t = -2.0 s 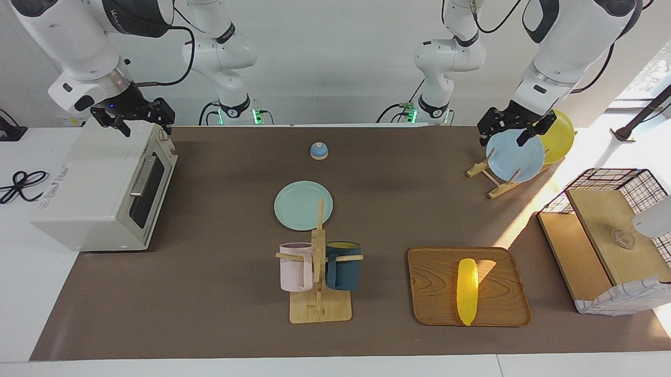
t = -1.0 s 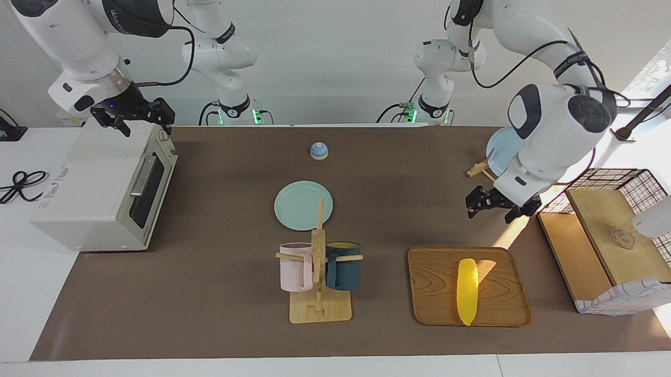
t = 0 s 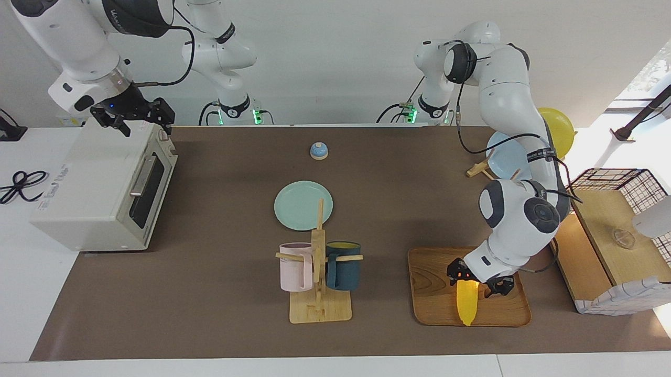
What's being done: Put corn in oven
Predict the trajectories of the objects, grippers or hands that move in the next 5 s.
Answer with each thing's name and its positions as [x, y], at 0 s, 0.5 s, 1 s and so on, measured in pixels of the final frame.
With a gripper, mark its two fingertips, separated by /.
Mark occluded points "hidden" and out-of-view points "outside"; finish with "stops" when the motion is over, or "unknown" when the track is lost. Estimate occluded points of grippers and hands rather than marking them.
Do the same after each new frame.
yellow corn cob: [468, 291] [468, 291] [465, 285] [415, 245] [362, 203] [329, 186] [315, 197] [306, 203] stops
oven door with glass window: [151, 188] [151, 188] [151, 188] [151, 188] [151, 188] [151, 188] [151, 188] [151, 188] [151, 188] [155, 189] [164, 193]
robot's left gripper: [456, 284]/[488, 294] [459, 288]/[482, 296] [457, 284]/[476, 290] [430, 223]/[449, 225] [335, 186]/[352, 186] [303, 196]/[319, 196] [302, 203]/[318, 204] [327, 204]/[356, 203] [420, 184]/[451, 184] [482, 157]/[517, 157] [479, 145]/[514, 147]
robot's right gripper: [129, 133]/[167, 132] [129, 133]/[167, 132] [129, 133]/[167, 132] [129, 133]/[167, 132] [129, 133]/[167, 132] [129, 133]/[167, 132] [128, 144]/[155, 144] [148, 166]/[149, 166] [143, 171]/[144, 171] [142, 171]/[142, 171] [185, 185]/[185, 185]

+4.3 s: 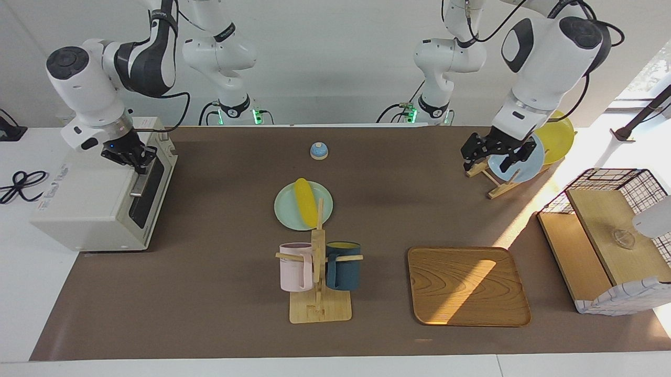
yellow corn cob: [305, 203] [305, 203] [305, 203] [305, 203] [305, 203] [305, 203] [305, 203] [305, 203] [305, 203] [249, 206] [199, 201]
light green plate: [303, 205] [303, 205] [303, 205] [303, 205] [303, 205] [303, 205] [303, 205] [303, 205] [303, 205] [254, 206] [204, 203]
oven door with glass window: [152, 188] [160, 190] [172, 199] [177, 203] [180, 205] stops
robot's left gripper: [472, 167]/[506, 168] [482, 145]/[517, 145] [481, 149]/[516, 151] [480, 156]/[515, 158] [486, 148]/[522, 150] [485, 150]/[521, 151] [484, 150]/[521, 152] [488, 148]/[524, 150] stops
robot's right gripper: [141, 171]/[141, 171] [164, 176]/[164, 176] [204, 200]/[204, 200] [209, 206]/[210, 206] [243, 207]/[244, 207] [279, 200]/[292, 200] [331, 202]/[342, 202] [329, 209]/[339, 209] [328, 207]/[329, 207] [287, 206]/[288, 206] [226, 199]/[227, 199]

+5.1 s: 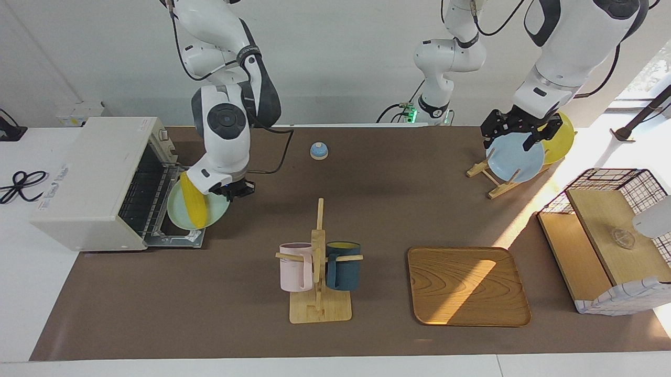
yellow corn cob: [193, 200] [162, 195] [138, 191] [143, 189] [148, 187] [148, 187] [148, 187] [151, 187] [153, 187] [143, 185] hidden
light green plate: [198, 202] [168, 197] [142, 194] [144, 193] [147, 192] [147, 192] [147, 192] [149, 192] [150, 192] [140, 189] hidden
oven door with glass window: [182, 206] [182, 206] [182, 206] [182, 206] [182, 206] [182, 206] [182, 206] [182, 206] [182, 206] [173, 200] [153, 190]
robot's right gripper: [221, 198]/[222, 198] [182, 190]/[183, 190] [169, 193]/[170, 193] [167, 193]/[174, 194] [186, 199]/[188, 199] [226, 211]/[226, 211] [228, 213]/[228, 214] [228, 213]/[228, 213] [212, 210]/[212, 210] [179, 186]/[179, 186] [138, 176]/[138, 176]

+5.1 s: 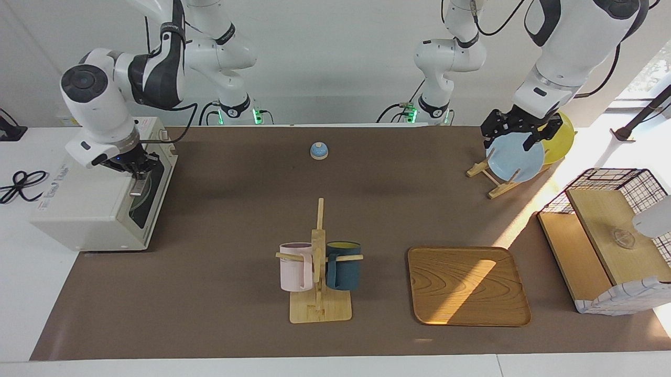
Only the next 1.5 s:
robot's right gripper: [138, 175]/[138, 175] [142, 147]/[154, 146] [133, 142]/[170, 138] [137, 142]/[175, 138]

